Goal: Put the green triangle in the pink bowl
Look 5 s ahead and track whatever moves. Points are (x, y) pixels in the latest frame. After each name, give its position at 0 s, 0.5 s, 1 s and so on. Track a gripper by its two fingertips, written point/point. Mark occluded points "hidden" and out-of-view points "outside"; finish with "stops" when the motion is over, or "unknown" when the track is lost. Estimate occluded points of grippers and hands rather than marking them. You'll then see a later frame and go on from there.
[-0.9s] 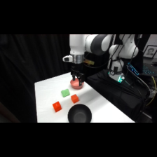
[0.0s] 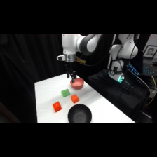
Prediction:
green triangle block: (66, 93) (66, 93) (66, 93) (66, 93) (66, 93) (65, 93) (65, 93) (64, 92) (65, 85) (67, 80) (71, 78)
black robot gripper: (68, 78)/(73, 82) (64, 80)/(69, 84) (64, 85)/(69, 89) (64, 87)/(68, 92) (64, 89)/(68, 93) (65, 91)/(67, 94) (65, 91)/(66, 93) (64, 90)/(65, 91) (64, 84)/(66, 85) (67, 79)/(68, 80) (71, 77)/(72, 78)

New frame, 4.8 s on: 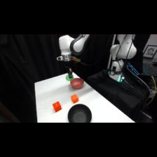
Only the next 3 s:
green triangle block: (70, 78) (74, 78) (77, 79) (78, 80) (78, 83) (77, 84) (77, 84)
black robot gripper: (69, 77)/(70, 78) (73, 77)/(75, 79) (77, 78)/(78, 79) (77, 80)/(78, 81) (77, 81)/(78, 83) (76, 80)/(78, 83) (75, 76)/(77, 79)

